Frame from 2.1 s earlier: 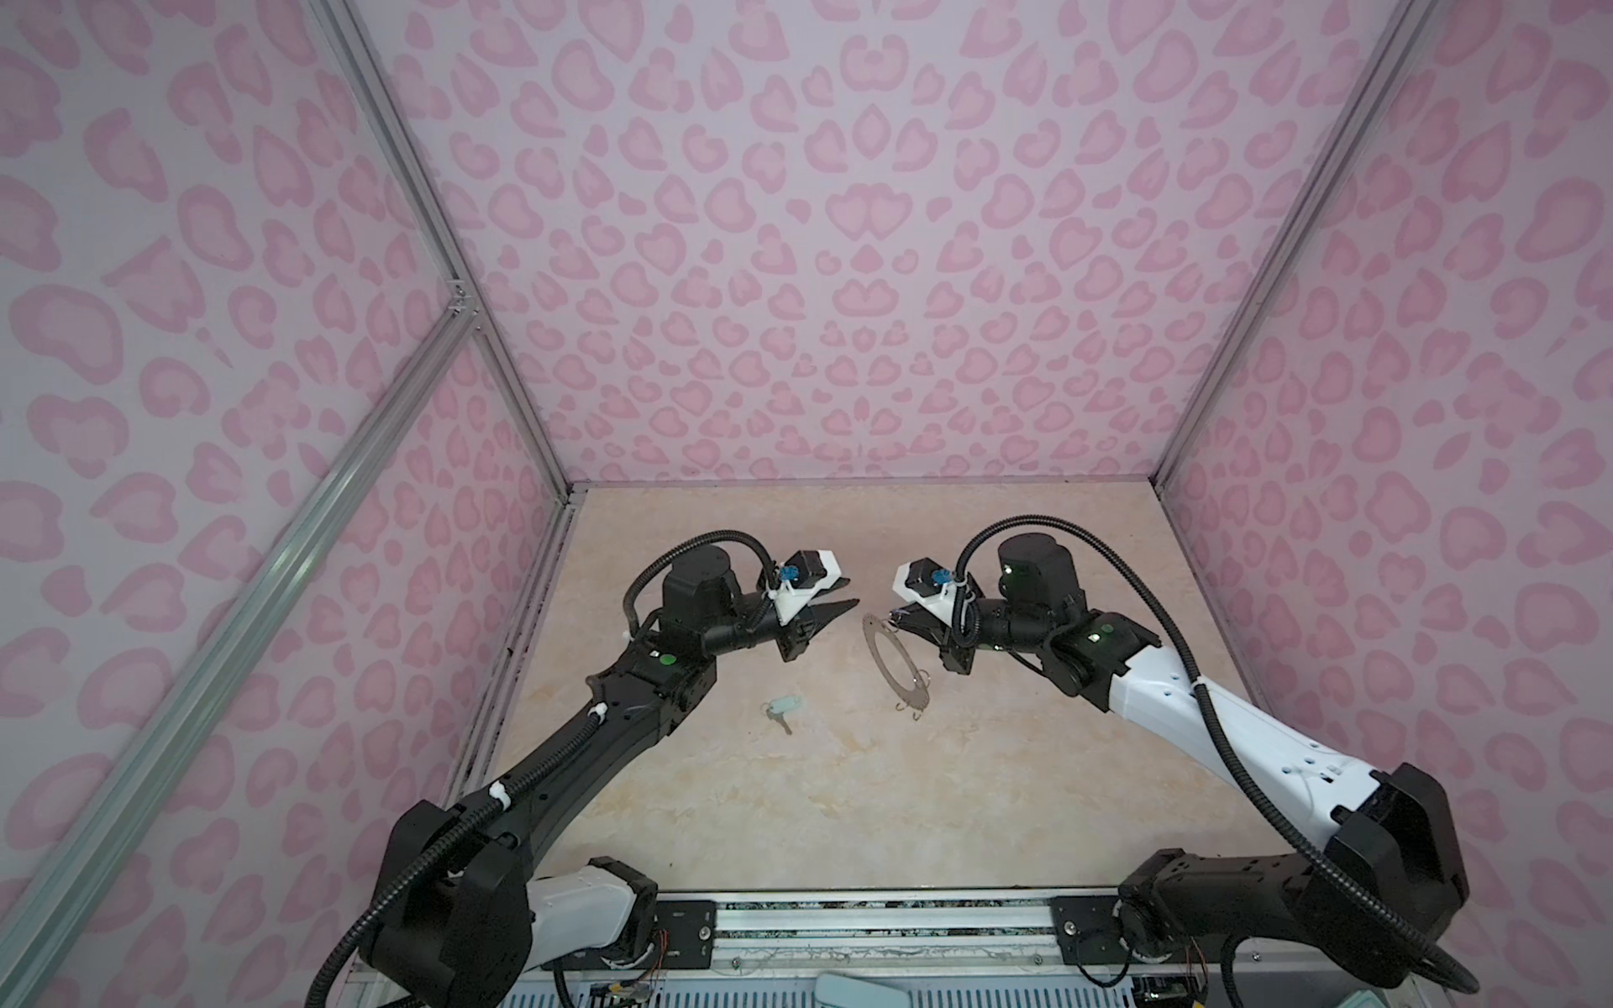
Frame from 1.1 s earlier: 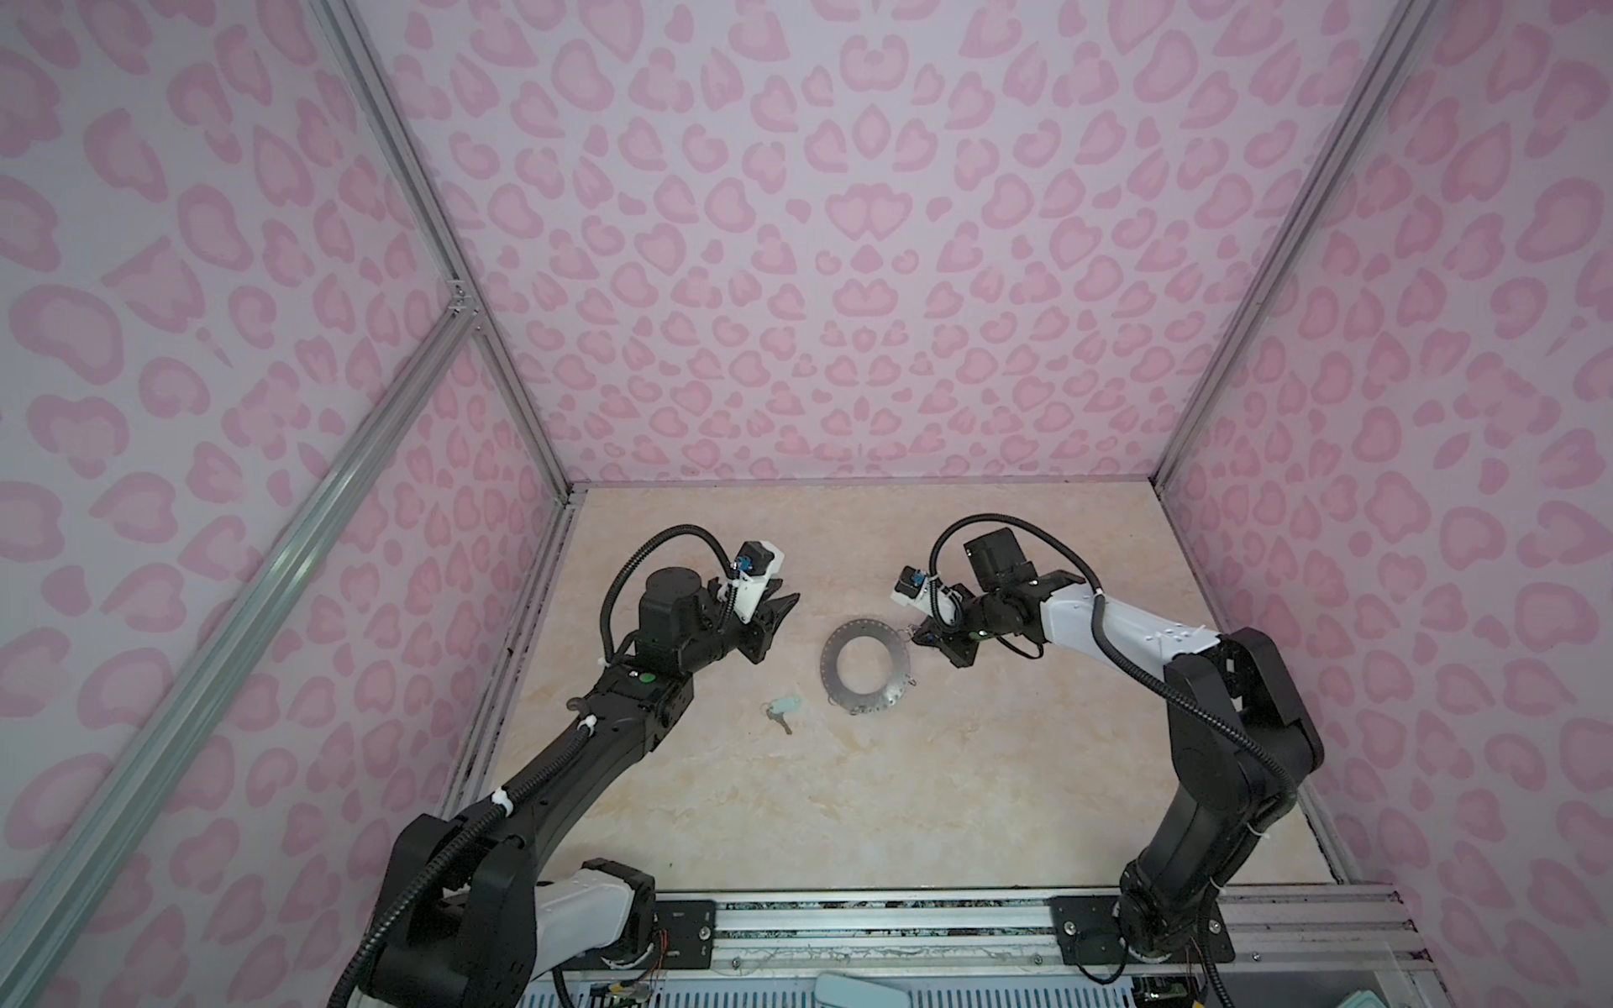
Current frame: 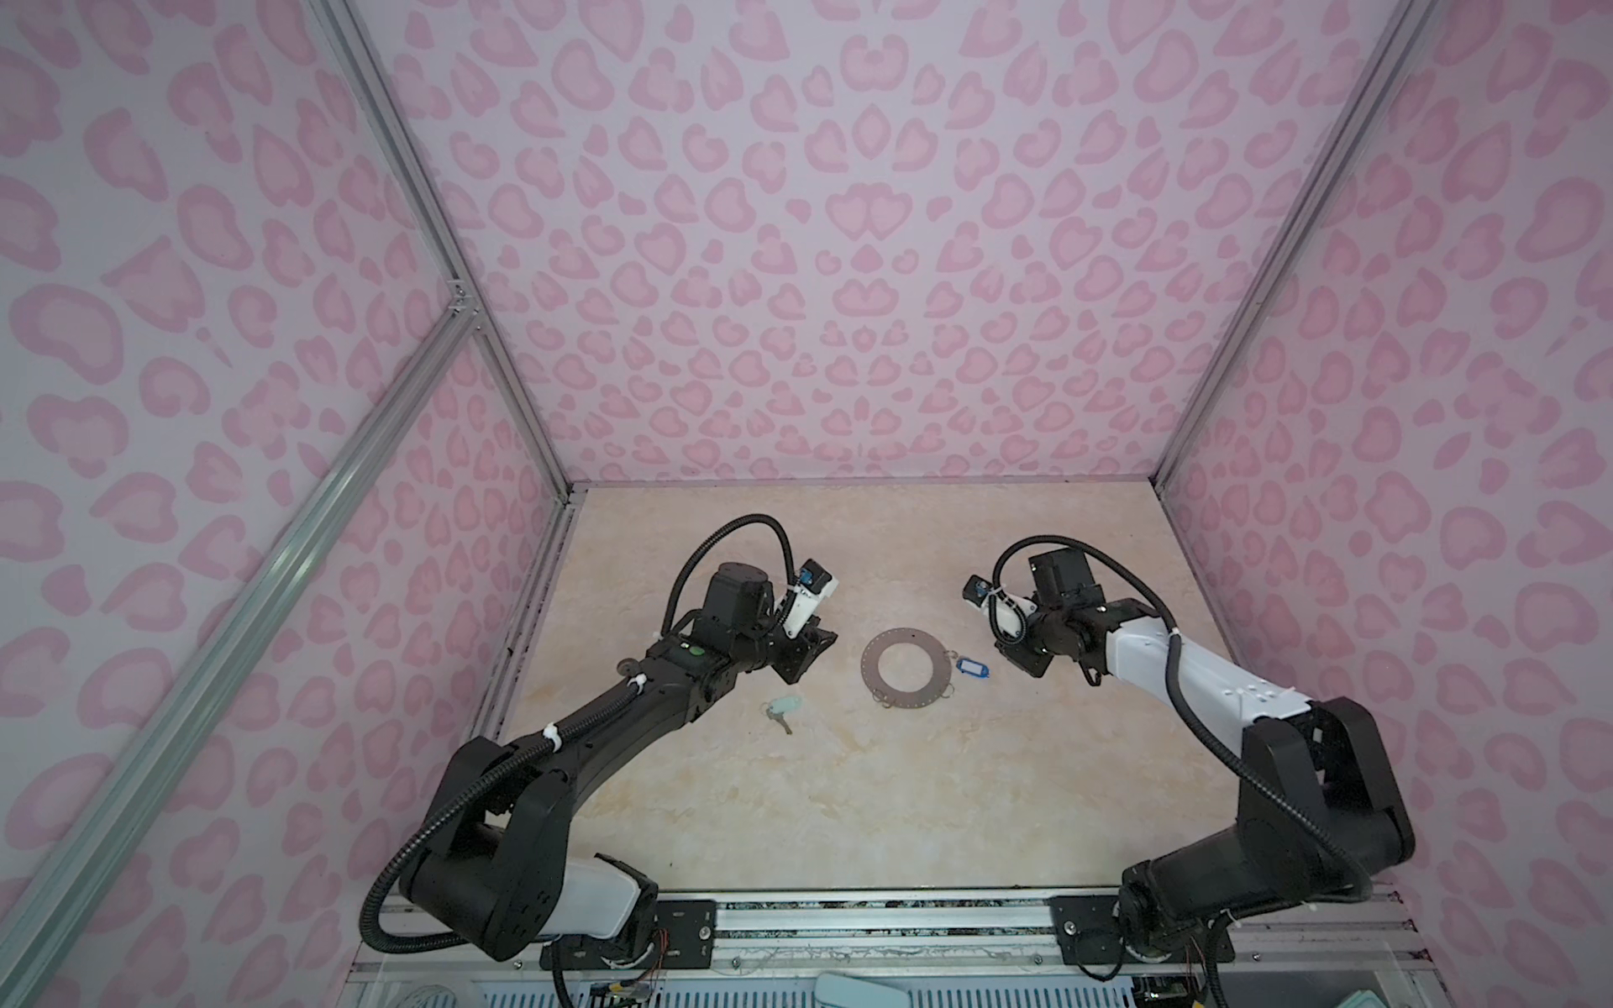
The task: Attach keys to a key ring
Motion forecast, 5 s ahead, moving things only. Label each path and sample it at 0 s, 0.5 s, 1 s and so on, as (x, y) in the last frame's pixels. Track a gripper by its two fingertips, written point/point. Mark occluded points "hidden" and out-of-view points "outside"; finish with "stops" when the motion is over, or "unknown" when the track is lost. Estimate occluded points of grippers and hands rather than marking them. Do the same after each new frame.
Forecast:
large flat metal key ring: (905, 668) (905, 668) (905, 668) (905, 668) (898, 669) (864, 675) (874, 647) (865, 661) (877, 656) (878, 682) (868, 702)
key with blue tag: (968, 665) hidden hidden hidden hidden (870, 736) (880, 671) (844, 724) (867, 716) (886, 739) (861, 784)
robot's left gripper: (819, 623)/(834, 638) (810, 631)/(825, 638) (794, 627)/(809, 631) (796, 625)/(809, 629) (803, 635)/(815, 641) (827, 642)/(836, 659) (839, 637)/(846, 655) (845, 623)/(852, 638) (779, 639)/(794, 646) (748, 690)/(762, 689) (754, 712)/(770, 709)
robot's right gripper: (998, 648)/(1010, 627) (907, 690)/(906, 673) (896, 701)/(894, 692) (894, 704)/(893, 701) (893, 706)/(893, 705) (882, 644)/(882, 643) (876, 626)/(876, 626) (877, 632)/(877, 631) (896, 632)/(896, 632) (881, 659)/(881, 658) (877, 667)/(877, 666)

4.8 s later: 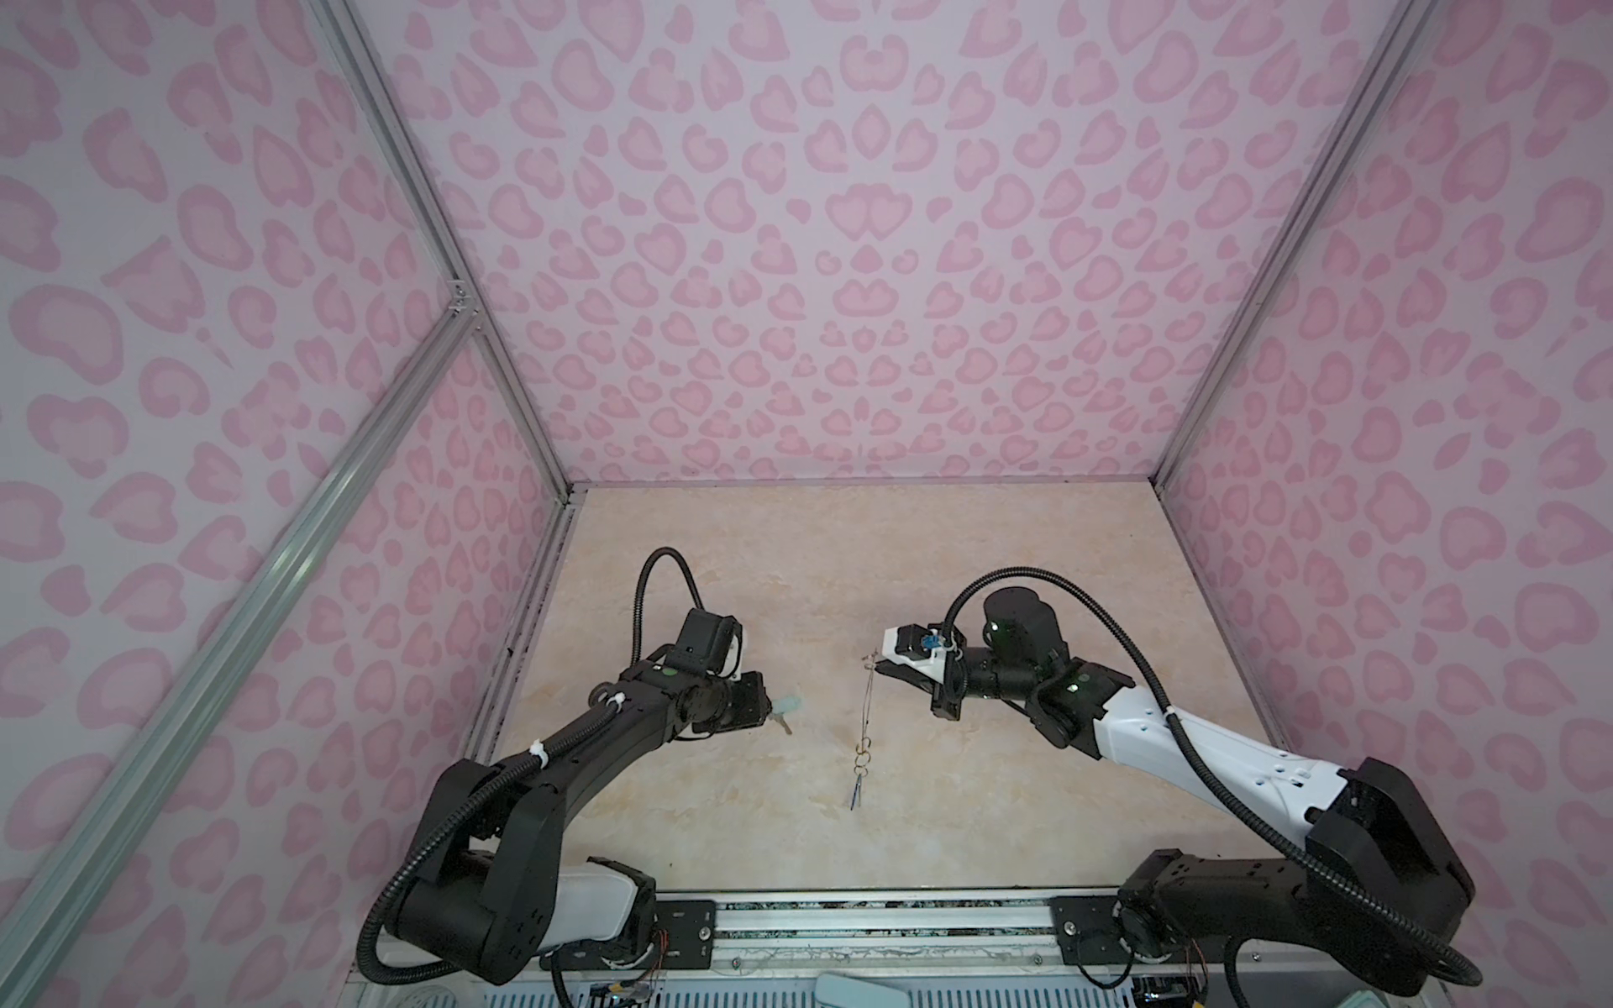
large flat metal key ring: (867, 703) (869, 699) (871, 696) (869, 692) (860, 689) (864, 693) (864, 693) (865, 685) (866, 664) stops
key with blue tag: (857, 786) (867, 780) (877, 774) (879, 765) (859, 753) (867, 763) (865, 762) (863, 753) (861, 734) stops
key with pale teal tag: (781, 713) (781, 713) (781, 713) (781, 713) (781, 713) (782, 711) (783, 703) (793, 688) (815, 663) (839, 650) (851, 646)
robot's left gripper: (753, 710)/(770, 707) (756, 712)/(770, 710) (762, 710)/(774, 710) (759, 705)/(773, 705) (756, 703)/(768, 703) (762, 708)/(769, 708) (770, 703)/(770, 703) (778, 684)/(779, 684) (801, 648)/(801, 648) (843, 639)/(843, 640) (853, 645)/(853, 645)

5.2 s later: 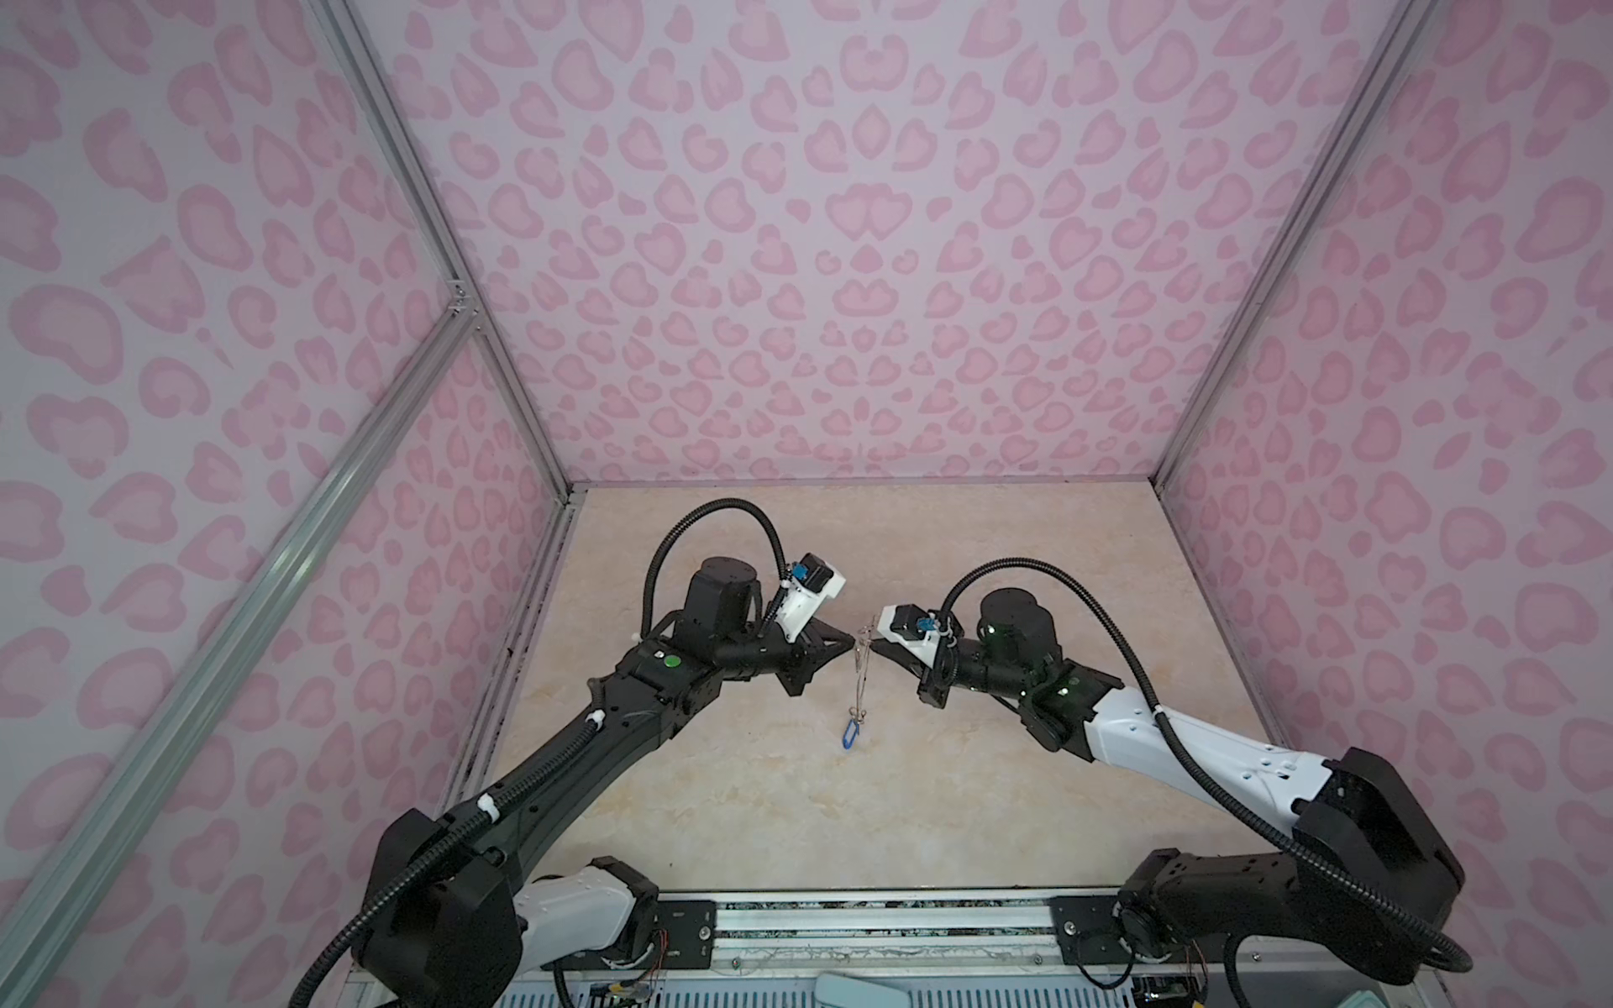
robot's left gripper: (852, 643)/(853, 643) (853, 643)/(853, 643) (855, 641)/(855, 641) (843, 632)/(857, 649) (851, 637)/(858, 655) (853, 637)/(858, 651) (856, 651)/(856, 652) (848, 648)/(848, 648) (845, 654)/(845, 655) (845, 662)/(846, 663) (836, 661)/(842, 676)

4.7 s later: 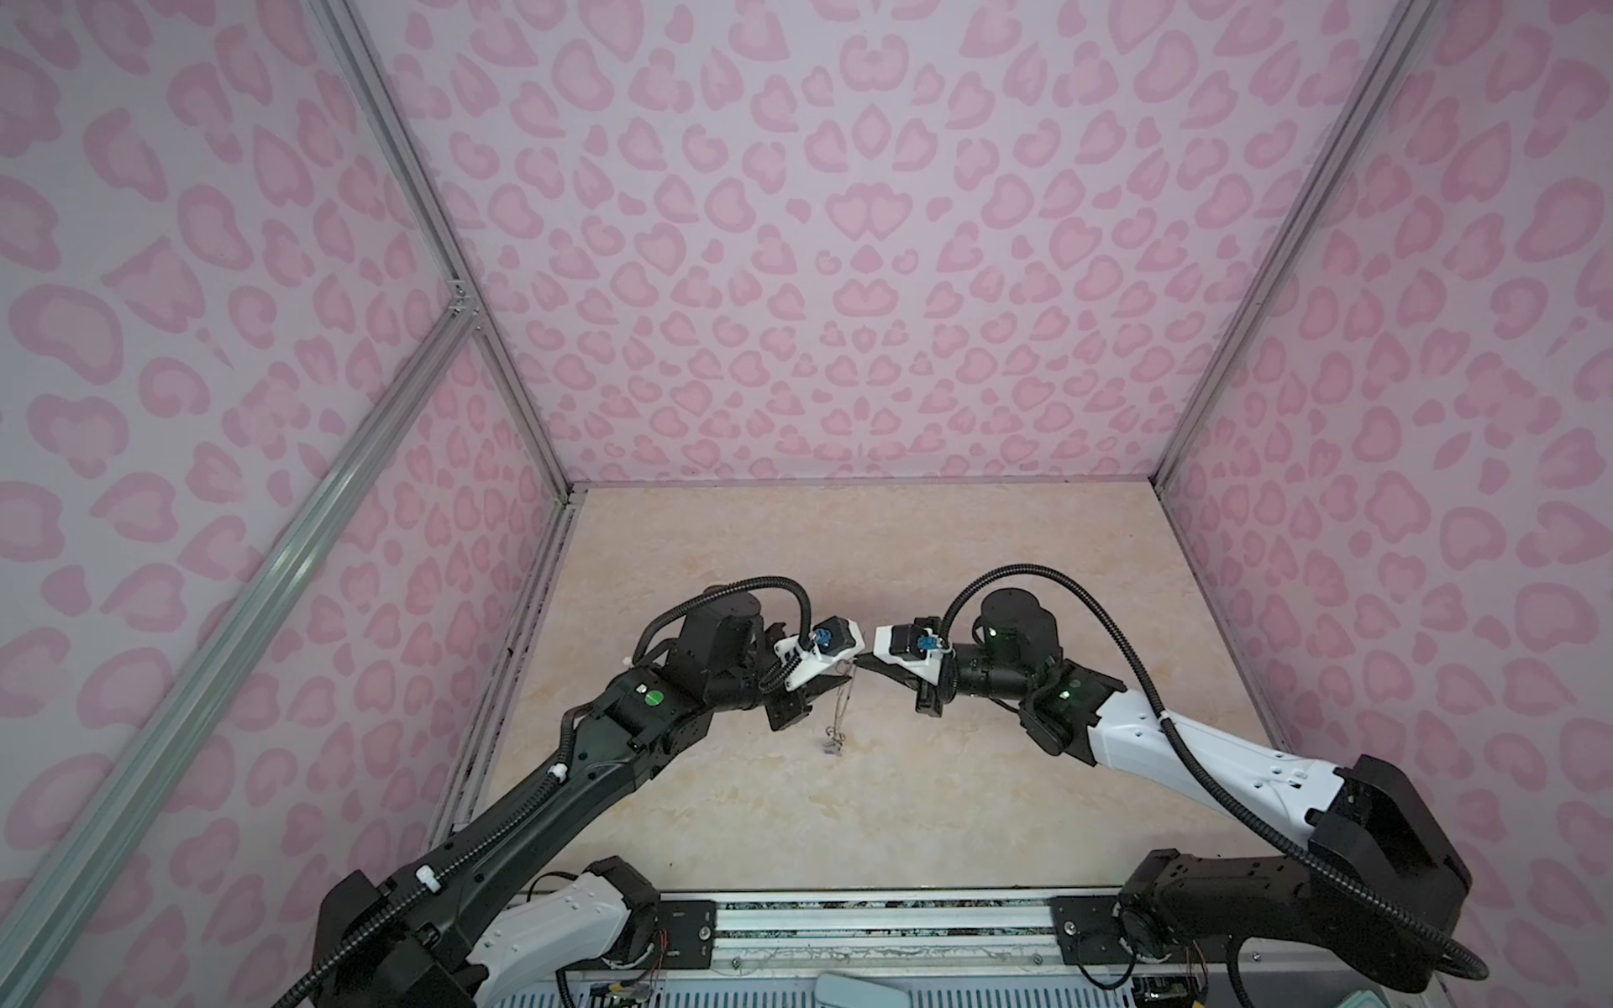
key with blue tag: (832, 743) (854, 728) (887, 751) (869, 728) (866, 721) (858, 744) (873, 727) stops
robot's left gripper: (840, 658)/(846, 676) (840, 659)/(846, 675) (848, 669)/(848, 669) (853, 659)/(859, 676) (844, 637)/(852, 658) (857, 644)/(861, 654) (861, 651)/(861, 652) (854, 641)/(854, 641) (854, 646)/(854, 646) (854, 648)/(855, 648) (831, 624)/(841, 643)
robot's right gripper: (856, 661)/(856, 661) (859, 656)/(859, 655) (862, 658)/(862, 658) (870, 649)/(870, 648) (871, 648)/(871, 647) (868, 650)/(868, 650) (867, 650)/(867, 646) (873, 643)/(877, 627) (866, 648)/(869, 635) stops

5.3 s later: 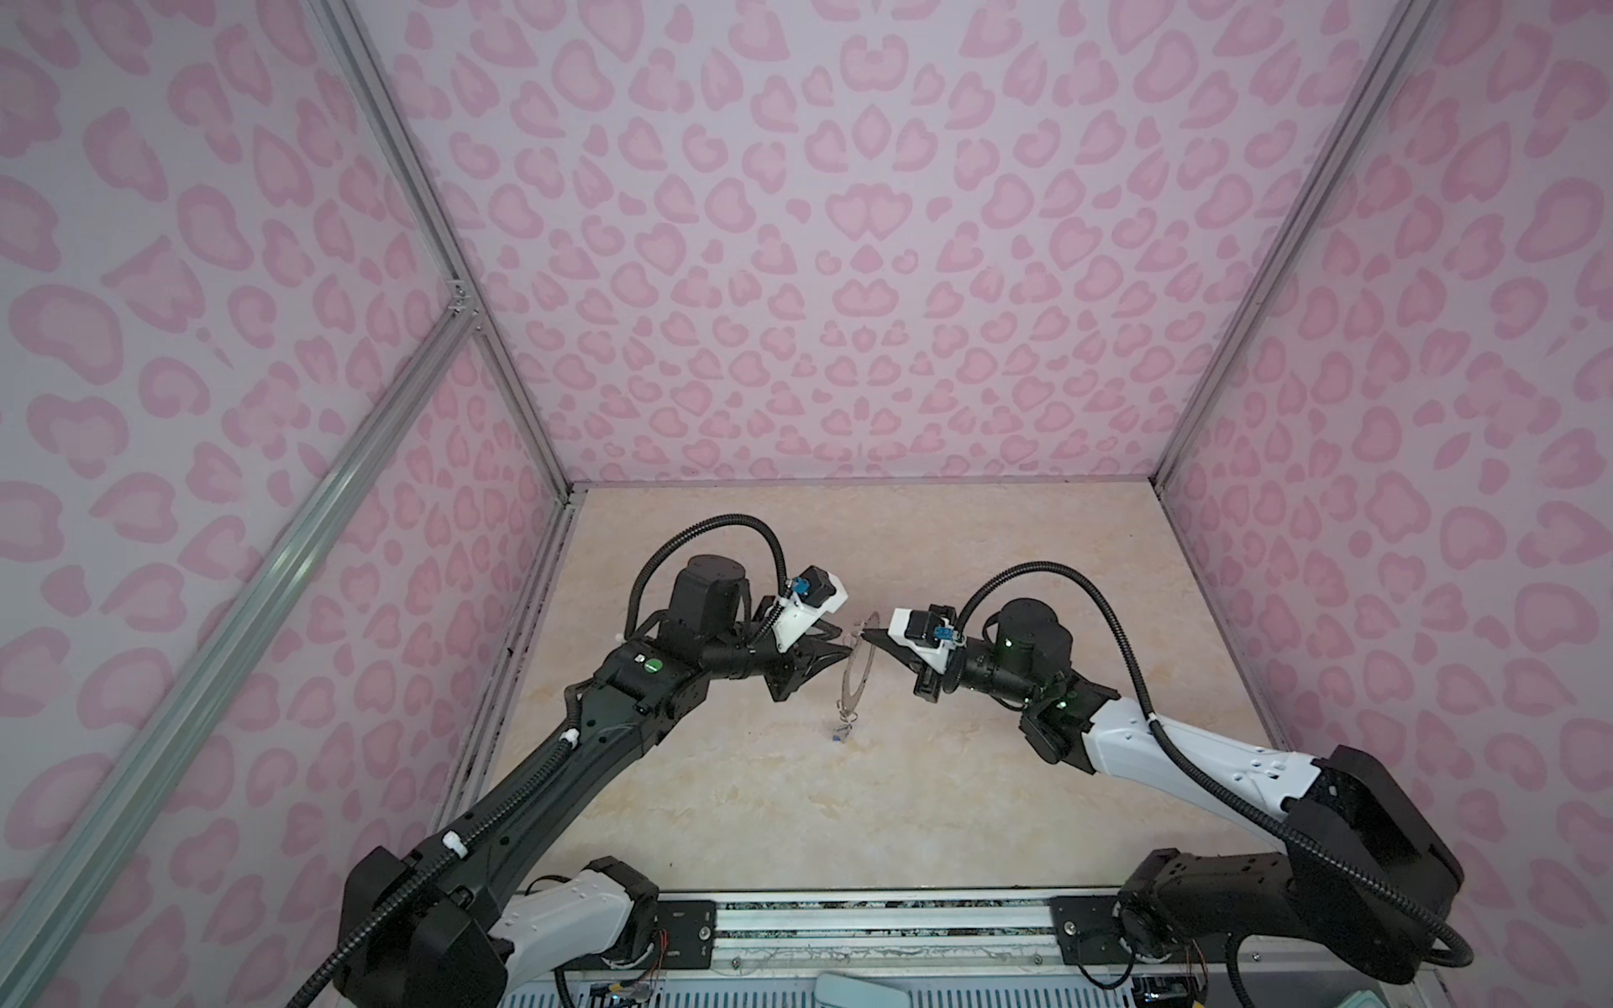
key with blue tag: (842, 731) (839, 696) (859, 728) (884, 705) (880, 704) (863, 705) (859, 724) (861, 736) (883, 745) (863, 723) (859, 717)

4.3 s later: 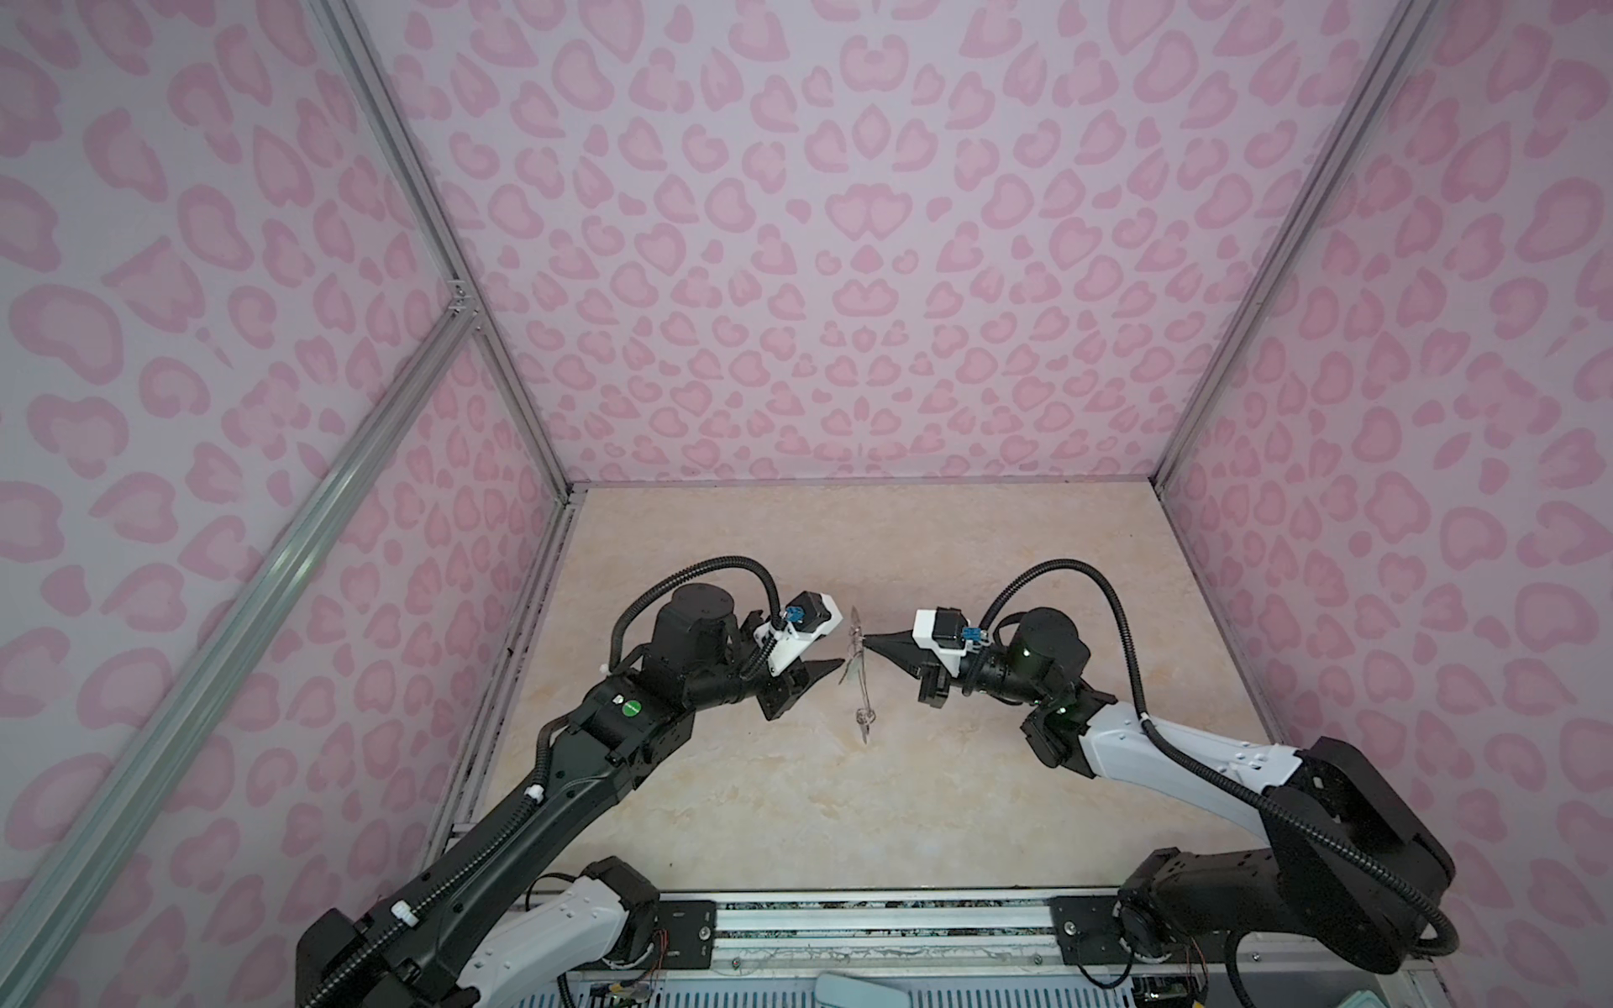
key with pale teal tag: (847, 663) (845, 660) (843, 657) (843, 650) (849, 649) (852, 652) (854, 646) (856, 638) (848, 631) hidden hidden
robot's left gripper: (827, 633)/(840, 660) (843, 634)/(850, 648) (849, 645)/(849, 645) (849, 625)/(849, 625) (854, 633)/(854, 633) (858, 637)/(859, 637) (832, 621)/(844, 646) (840, 624)/(848, 644) (845, 631)/(851, 646) (848, 637)/(848, 637) (841, 623)/(841, 623)

